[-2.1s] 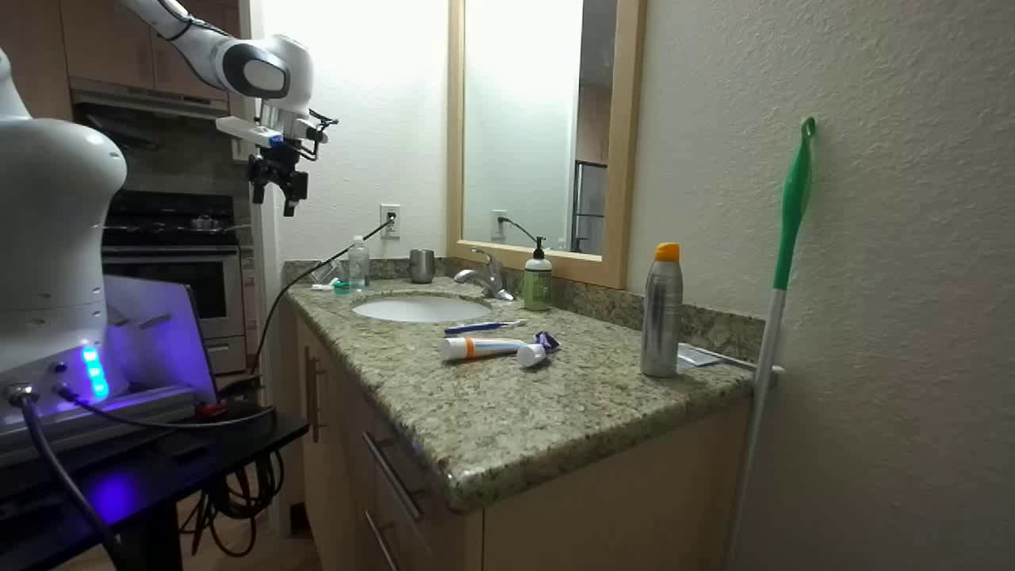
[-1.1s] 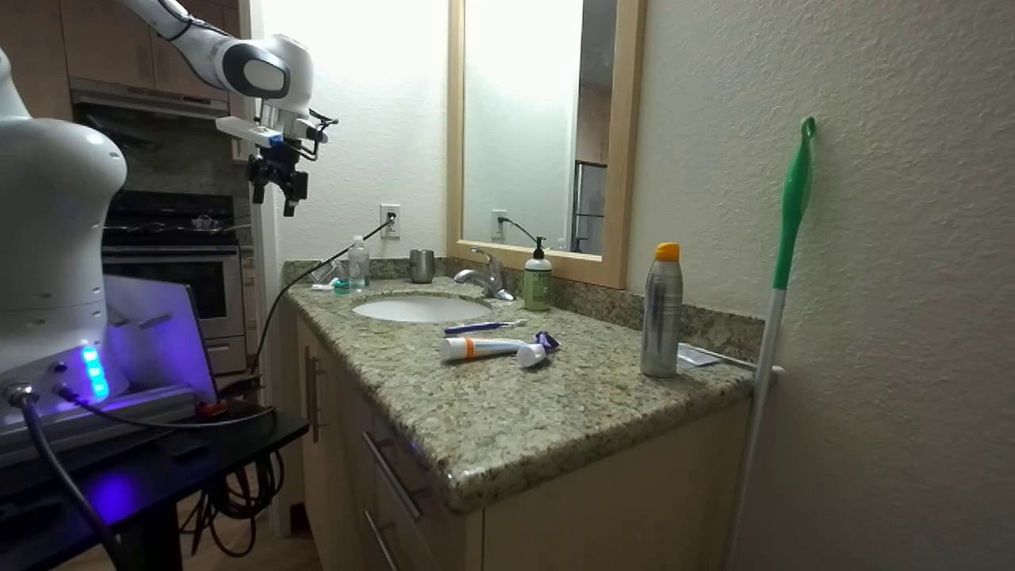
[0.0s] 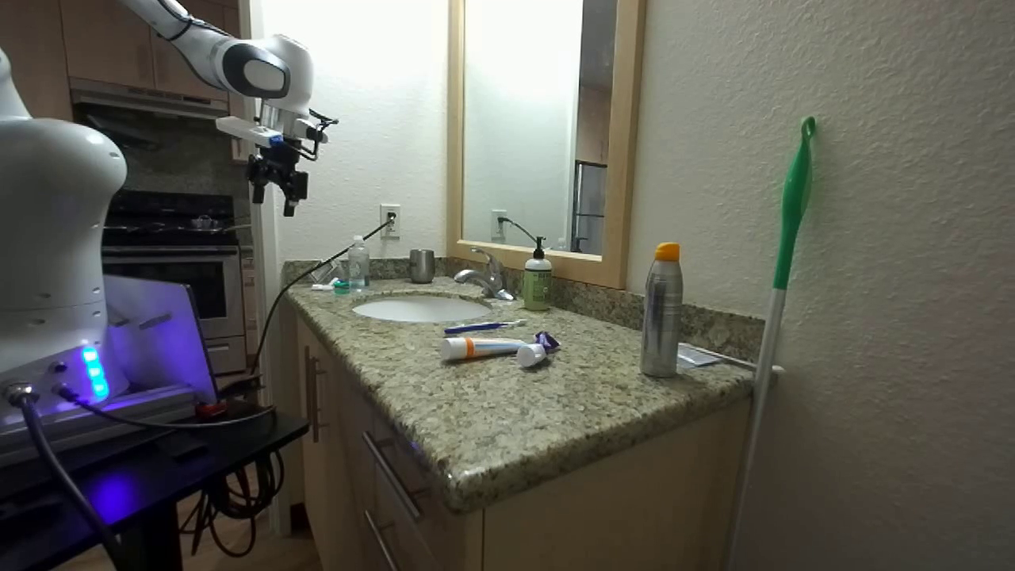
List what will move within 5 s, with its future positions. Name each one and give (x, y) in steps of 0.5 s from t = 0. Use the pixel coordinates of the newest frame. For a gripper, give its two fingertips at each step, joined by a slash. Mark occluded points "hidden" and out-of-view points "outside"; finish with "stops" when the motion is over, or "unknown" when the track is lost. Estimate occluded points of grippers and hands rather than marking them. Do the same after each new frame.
gripper: (290, 216)/(261, 204) (335, 200)/(312, 188) (407, 178)/(390, 165) (455, 174)/(442, 162) (496, 185)/(488, 173) (518, 215)/(521, 203) (519, 227)/(526, 213) (521, 232)/(530, 217) (540, 237)/(551, 219) (528, 253)/(543, 238) (527, 255)/(541, 241)

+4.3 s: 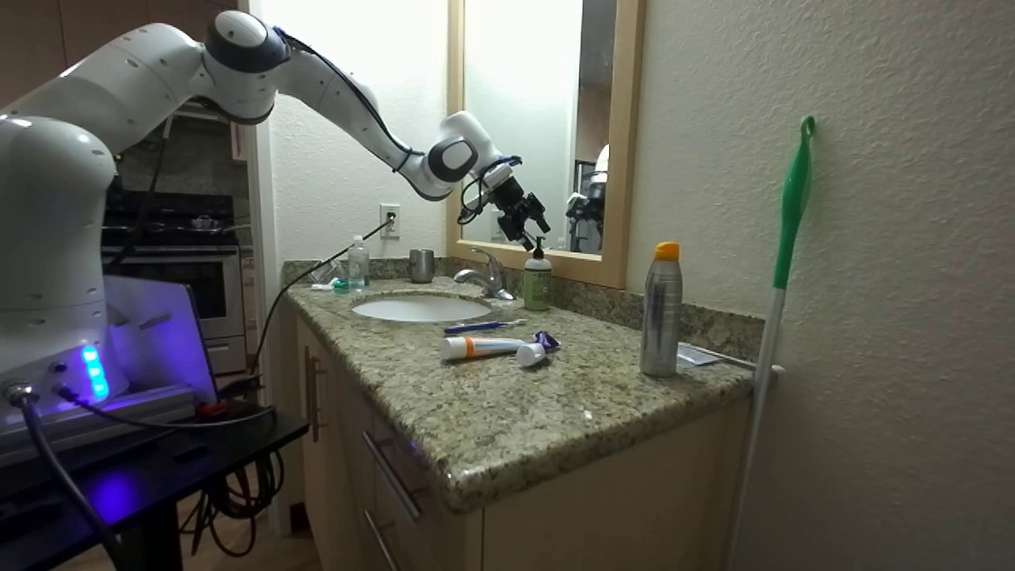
gripper: (532, 248)/(546, 232) (528, 253)/(543, 239) (529, 257)/(542, 245) (544, 250)/(549, 245) (539, 251)/(549, 242) (521, 254)/(538, 240) (525, 253)/(541, 239) (531, 253)/(544, 242) (544, 256)/(549, 253) (535, 255)/(542, 249) (512, 252)/(526, 242)

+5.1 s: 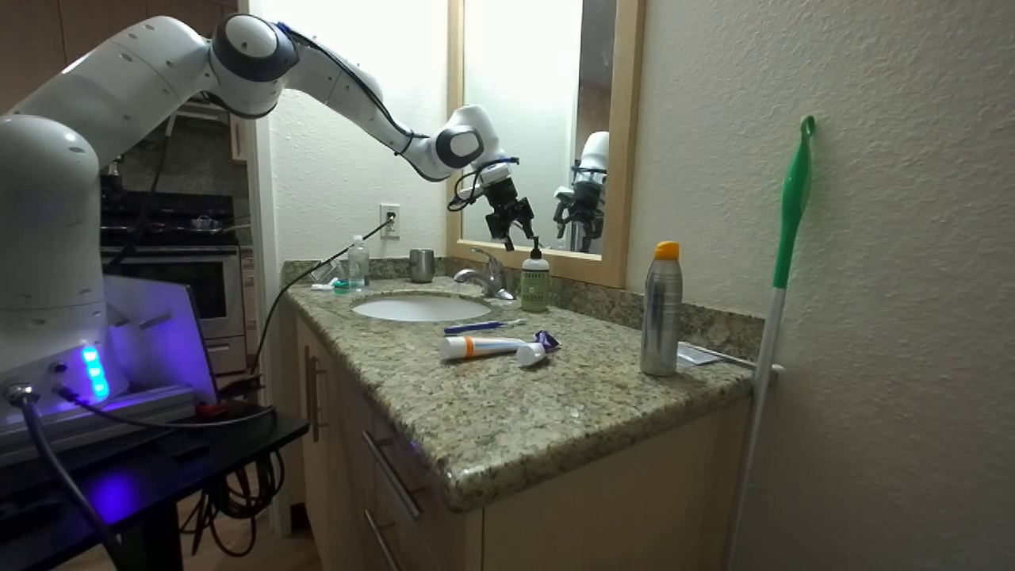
gripper: (512, 251)/(529, 240) (520, 246)/(540, 233) (520, 247)/(540, 234) (521, 246)/(541, 233) (522, 246)/(542, 234) (520, 247)/(541, 236) (523, 249)/(540, 240) (530, 248)/(536, 245) (533, 246)/(534, 245) (531, 234)/(542, 224) (536, 225)/(553, 208)

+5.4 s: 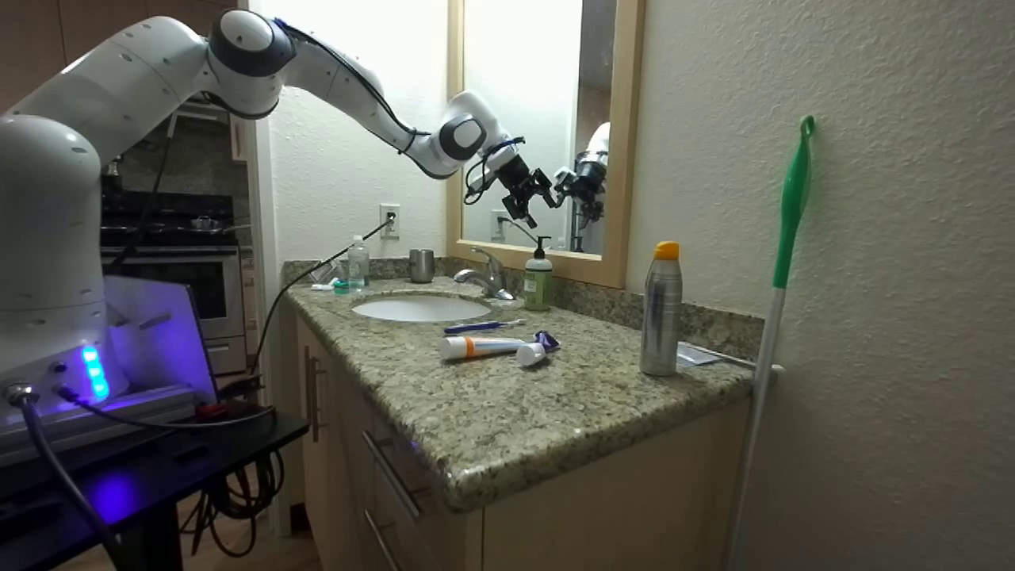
gripper: (535, 228)/(551, 209) (540, 218)/(547, 206) (539, 215)/(544, 208) (532, 218)/(539, 222) (526, 223)/(524, 226) (520, 230)/(514, 232) (527, 262)/(525, 263) (539, 253)/(535, 252) stops

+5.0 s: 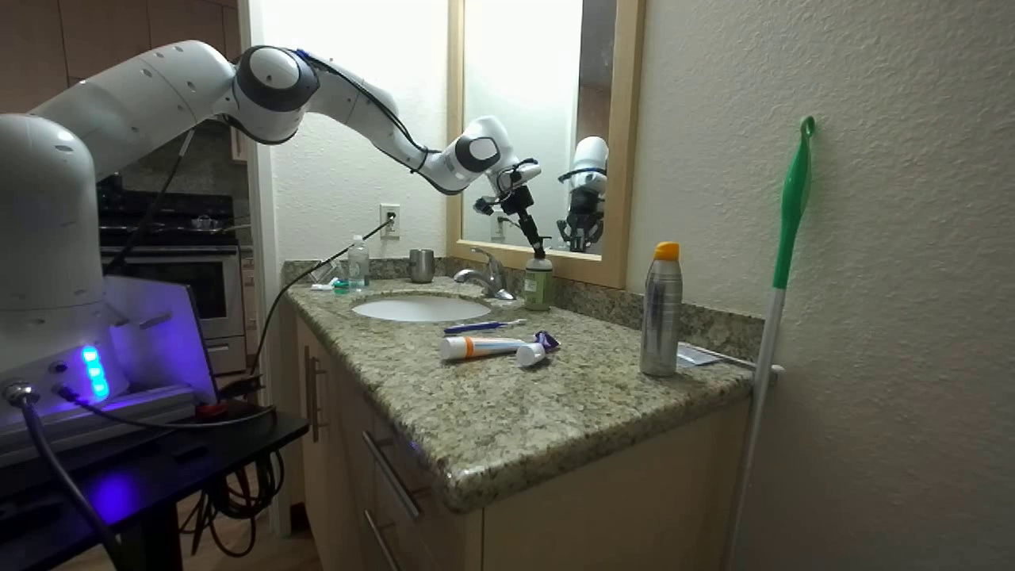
green soap pump bottle: (538, 281) (532, 270) (529, 256) (529, 239) (528, 223) (582, 262) (612, 288) (603, 286) (595, 277) (587, 257) (584, 248)
gripper: (541, 258)/(540, 257) (541, 252)/(540, 252) (527, 216)/(523, 219) (528, 187)/(520, 188) (537, 184)/(528, 182) (602, 219)/(595, 217) (631, 285)/(623, 285) (621, 282)/(612, 283) (604, 235)/(591, 235) (590, 201)/(574, 200) (602, 217)/(587, 217)

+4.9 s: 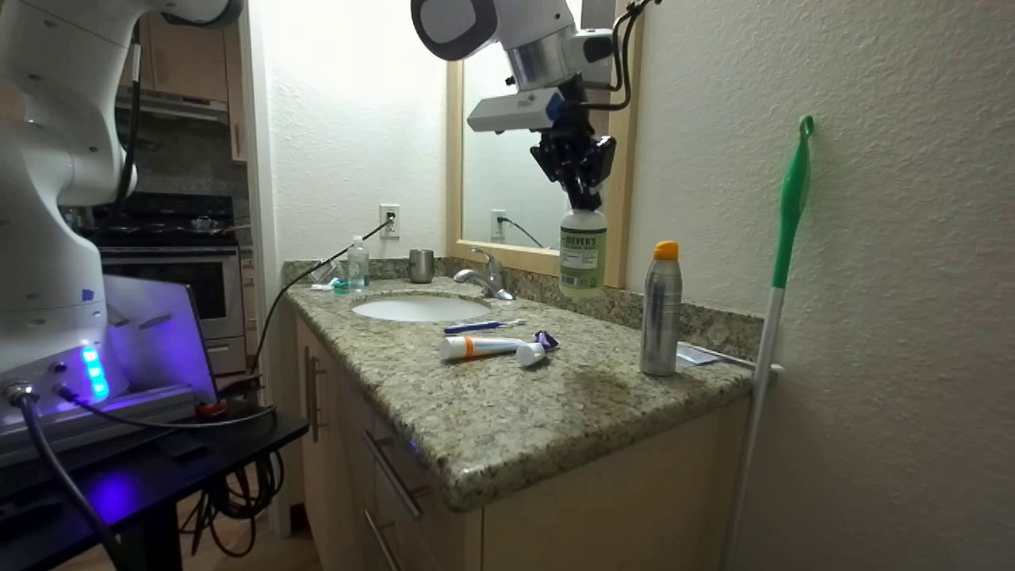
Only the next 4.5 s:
green soap pump bottle: (582, 243) (589, 262) (595, 279) (594, 280) (592, 285) (592, 297) (592, 307) stops
gripper: (594, 210)/(579, 209) (608, 241)/(594, 241) (604, 248)/(591, 247) (605, 242)/(593, 241) (602, 256)/(590, 255) (601, 263)/(589, 262) (602, 273)/(591, 271) (602, 279)/(592, 277) (606, 274)/(593, 272) (616, 265)/(585, 262)

